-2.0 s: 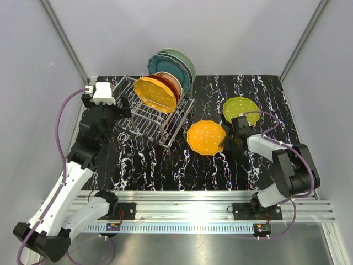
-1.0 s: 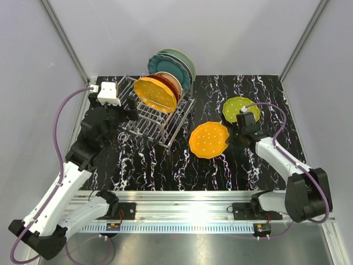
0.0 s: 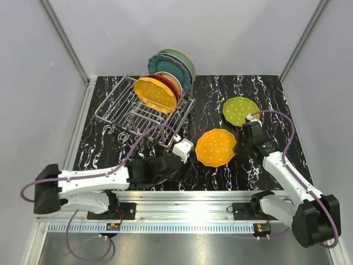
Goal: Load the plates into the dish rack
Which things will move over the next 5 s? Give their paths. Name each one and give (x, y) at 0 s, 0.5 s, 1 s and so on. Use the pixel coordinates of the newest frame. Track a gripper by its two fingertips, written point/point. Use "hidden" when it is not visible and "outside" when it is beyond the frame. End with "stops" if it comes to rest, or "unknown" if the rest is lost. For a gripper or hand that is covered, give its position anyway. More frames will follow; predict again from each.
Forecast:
orange polka-dot plate: (216, 147) (217, 149) (218, 150) (216, 152) (215, 154) (214, 157) (213, 159) (213, 158) (214, 157) (215, 155) (216, 155)
robot's left gripper: (183, 163)/(191, 169) (188, 153)/(199, 158) (192, 154)/(200, 156) (193, 154)/(197, 155) (196, 154)/(196, 155) (195, 159)/(196, 159) (193, 156)/(194, 156) (195, 151)/(195, 151) (196, 150)/(196, 150) (197, 146)/(198, 145) (198, 145)/(199, 145)
robot's right gripper: (234, 149)/(235, 150) (234, 152)/(235, 152) (235, 156)/(236, 156) (233, 158)/(234, 158) (230, 159)/(233, 161) (225, 155)/(234, 162) (220, 155)/(231, 164) (220, 159)/(230, 168) (219, 157)/(229, 168) (219, 158)/(226, 170) (225, 162)/(227, 168)

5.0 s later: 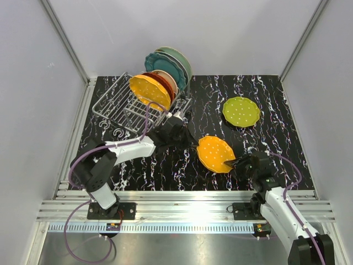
orange polka-dot plate: (216, 155) (217, 153) (218, 148) (215, 147) (214, 151) (214, 150) (213, 141) (208, 126) (202, 119) (193, 122) (179, 116)
robot's left gripper: (198, 145)/(199, 145) (198, 149)/(198, 149) (201, 158)/(201, 158) (203, 157)/(203, 157) (204, 151)/(206, 151) (199, 145)/(212, 148) (186, 133)/(200, 144) (150, 115)/(170, 124) (163, 113)/(178, 120) (173, 117)/(173, 117) (154, 108)/(154, 108)
robot's right gripper: (225, 162)/(227, 169) (230, 155)/(232, 162) (227, 141)/(229, 148) (222, 139)/(225, 144) (222, 152)/(224, 155) (222, 152)/(225, 155) (221, 142)/(224, 145) (220, 124)/(223, 126) (215, 116)/(217, 116) (208, 119)/(210, 118) (186, 116)/(190, 112)

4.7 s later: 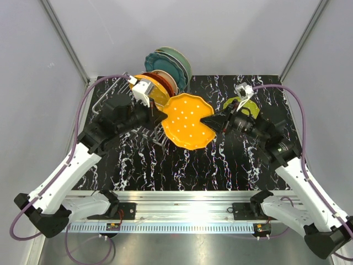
orange polka-dot plate: (189, 121) (169, 112) (167, 108) (164, 105) (160, 104) (157, 103) (154, 101) (153, 101) (152, 100) (151, 99) (150, 97)
robot's left gripper: (167, 115)/(167, 115) (148, 104)/(148, 104) (148, 100)/(149, 100) (147, 98)/(147, 98) (142, 96)/(142, 96) (140, 96)/(140, 96) (139, 94)/(139, 94) (136, 93)/(136, 93) (130, 91)/(135, 91) (127, 94)/(134, 94) (124, 95)/(132, 95)
robot's right gripper: (201, 119)/(203, 117) (181, 115)/(184, 110) (178, 112)/(181, 107) (176, 110)/(179, 105) (170, 108)/(173, 103) (165, 110)/(170, 103) (162, 111)/(168, 101) (164, 107)/(168, 102) (161, 104)/(164, 98) (155, 97)/(159, 92) (151, 94)/(156, 88)

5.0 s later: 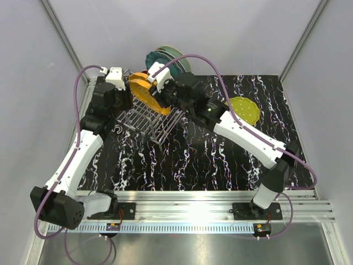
robot's right gripper: (151, 94)/(156, 88) (147, 95)/(156, 84) (151, 92)/(156, 87) (151, 91)/(155, 86) (147, 88)/(151, 83) (145, 88)/(149, 83) (144, 89)/(147, 84) (141, 90)/(144, 85) (140, 107)/(145, 97) (139, 107)/(146, 94) (141, 102)/(152, 84)

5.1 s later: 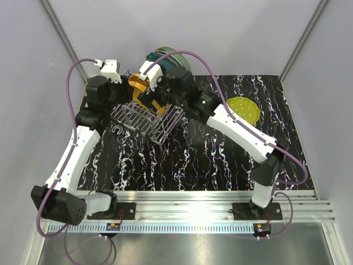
lime green polka-dot plate: (241, 112) (241, 112) (241, 112) (241, 112) (241, 112) (241, 112) (241, 112) (241, 112) (236, 117) (226, 129) (208, 144)
robot's left gripper: (125, 88)/(133, 88) (130, 86)/(138, 85) (128, 87)/(138, 87) (118, 96)/(135, 97) (104, 109)/(125, 108) (98, 109)/(120, 108) (98, 110)/(121, 108) (99, 110)/(122, 109) (100, 112)/(123, 111) (112, 120)/(132, 120) (144, 152)/(159, 154)
robot's right gripper: (142, 102)/(154, 84) (161, 101)/(177, 82) (205, 93)/(223, 89) (251, 98)/(262, 108) (250, 114)/(259, 126) (248, 124)/(254, 131) (248, 121)/(253, 128) (250, 124)/(252, 127) (250, 126)/(250, 126) (244, 134)/(244, 134) (227, 144)/(227, 144)

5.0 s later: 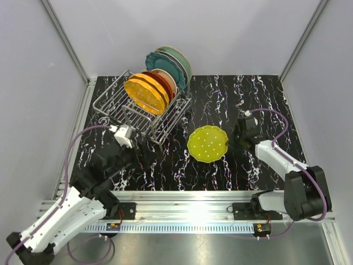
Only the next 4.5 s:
lime green polka-dot plate: (208, 144) (203, 151) (198, 161) (194, 157) (188, 148) (177, 139) (179, 138) (182, 136) (184, 136) (186, 137)
robot's left gripper: (144, 152)/(159, 154) (166, 170)/(182, 173) (176, 170)/(191, 170) (186, 160)/(195, 160) (184, 153)/(187, 154) (168, 137)/(171, 137) (173, 139)/(175, 139) (175, 136)/(177, 136) (174, 131)/(175, 132) (177, 130)/(179, 131)
robot's right gripper: (227, 144)/(227, 144) (223, 152)/(223, 152) (218, 161)/(218, 161) (213, 157)/(213, 157) (205, 147)/(209, 149) (202, 140)/(207, 139) (199, 142)/(203, 140) (196, 142)/(197, 138) stops

